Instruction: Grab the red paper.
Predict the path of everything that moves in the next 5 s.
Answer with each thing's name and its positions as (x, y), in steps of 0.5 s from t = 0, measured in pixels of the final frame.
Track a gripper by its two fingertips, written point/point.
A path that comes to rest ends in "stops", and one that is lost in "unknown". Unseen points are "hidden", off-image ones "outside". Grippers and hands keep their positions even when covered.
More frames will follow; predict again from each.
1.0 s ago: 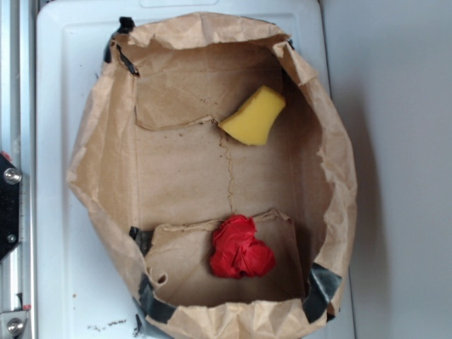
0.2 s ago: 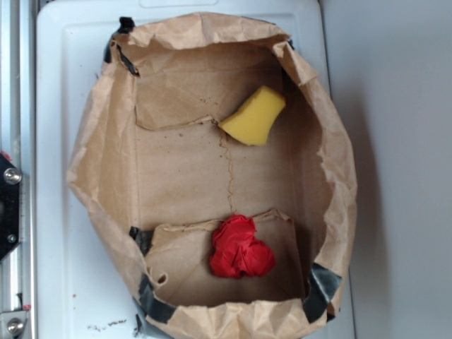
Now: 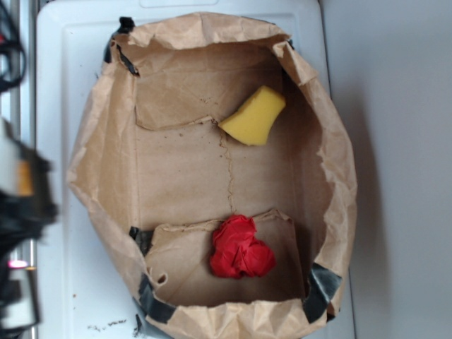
crumpled red paper: (241, 248) (241, 248) (241, 248) (241, 248) (241, 248) (241, 248) (241, 248) (241, 248) (251, 251) (262, 247) (260, 249)
black robot gripper: outside (180, 145)/(177, 258) (215, 127)/(215, 237) (214, 143)/(211, 240) (204, 151)/(206, 242) (191, 161)/(201, 248) (192, 189)/(204, 267) (210, 210)/(221, 283) (247, 222)/(247, 282) (261, 227)/(263, 272) (259, 230)/(260, 270)

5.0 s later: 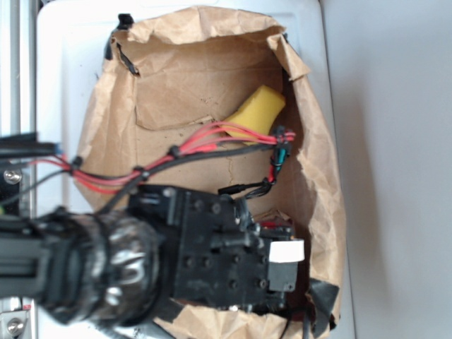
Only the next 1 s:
crumpled red paper: (260, 249) (256, 226) (229, 186)
black robot gripper: (259, 230)/(260, 270) (256, 204)/(256, 249) (229, 161)/(229, 211)

